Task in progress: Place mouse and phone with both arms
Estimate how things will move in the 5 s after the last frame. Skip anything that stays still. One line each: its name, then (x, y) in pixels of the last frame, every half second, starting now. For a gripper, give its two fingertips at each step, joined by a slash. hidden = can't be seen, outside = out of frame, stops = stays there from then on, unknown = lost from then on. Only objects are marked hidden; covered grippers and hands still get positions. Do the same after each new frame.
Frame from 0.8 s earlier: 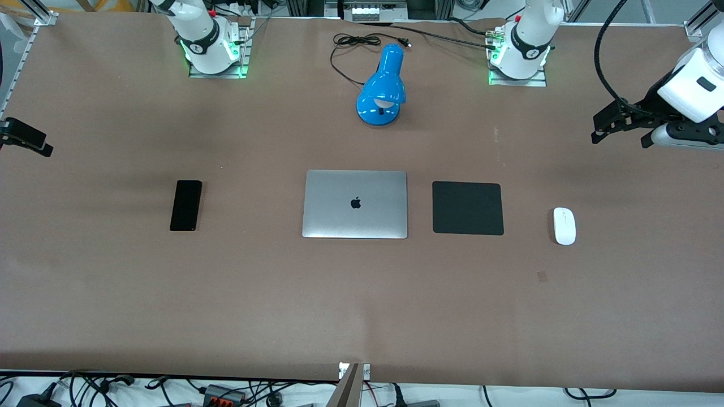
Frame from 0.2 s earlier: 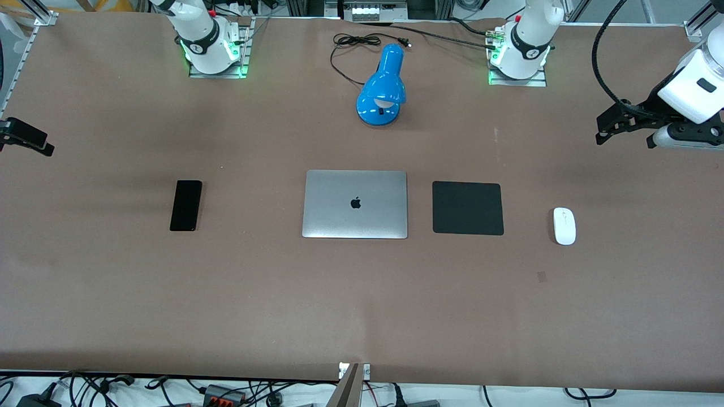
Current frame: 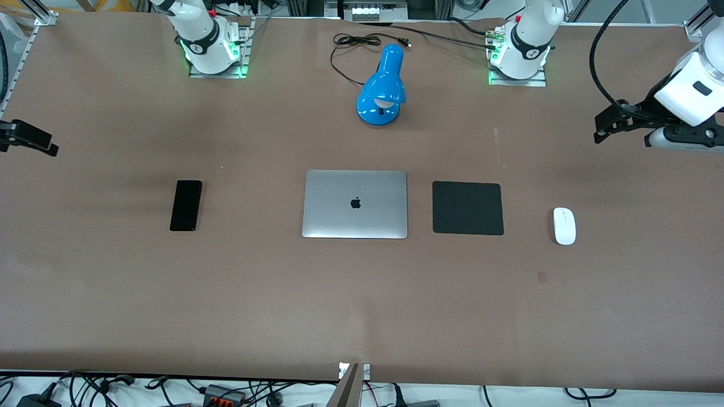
black phone: (185, 206) (185, 206) (185, 206) (185, 206) (185, 206) (185, 206) (208, 210) (237, 217) (259, 220) (268, 217) (268, 217)
white computer mouse: (565, 226) (565, 226) (565, 226) (565, 226) (565, 226) (565, 226) (557, 224) (546, 222) (520, 216) (468, 205) (468, 205)
robot's left gripper: (597, 140)/(643, 143) (595, 138)/(637, 139) (575, 203)/(611, 203) (562, 228)/(593, 230) (545, 230)/(575, 233) (550, 230)/(579, 233) (553, 229)/(572, 231) (549, 228)/(568, 230) (495, 218)/(515, 220) (457, 210)/(476, 210) (457, 208)/(475, 208)
robot's right gripper: (9, 148)/(54, 152) (71, 175)/(110, 175) (139, 203)/(169, 207) (161, 200)/(189, 204) (168, 198)/(196, 202) (174, 199)/(200, 202) (184, 208)/(207, 211) (236, 212)/(261, 216) (251, 213)/(275, 215) (250, 214)/(279, 215) (167, 216)/(200, 226)

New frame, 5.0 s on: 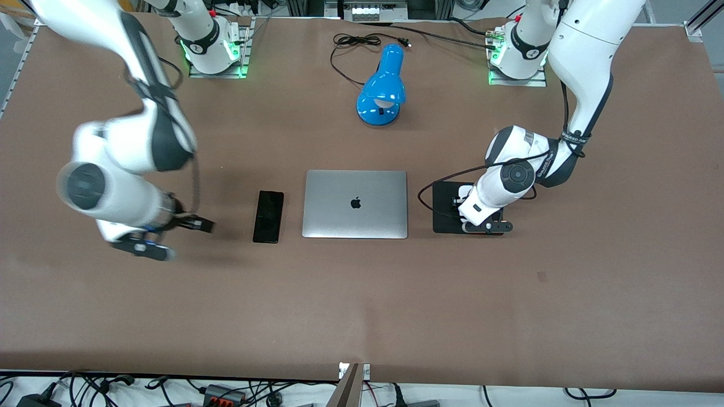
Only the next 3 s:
robot's left gripper: (457, 208)/(475, 208) (455, 208)/(483, 208) (494, 219)/(530, 217) (560, 182)/(603, 182) (595, 162)/(638, 161) (597, 134)/(640, 136) (595, 137)/(639, 141)
robot's right gripper: (174, 218)/(207, 227) (96, 191)/(133, 200) (13, 152)/(55, 157) (4, 148)/(47, 153) outside/(42, 153) outside/(41, 156) (11, 145)/(56, 149)

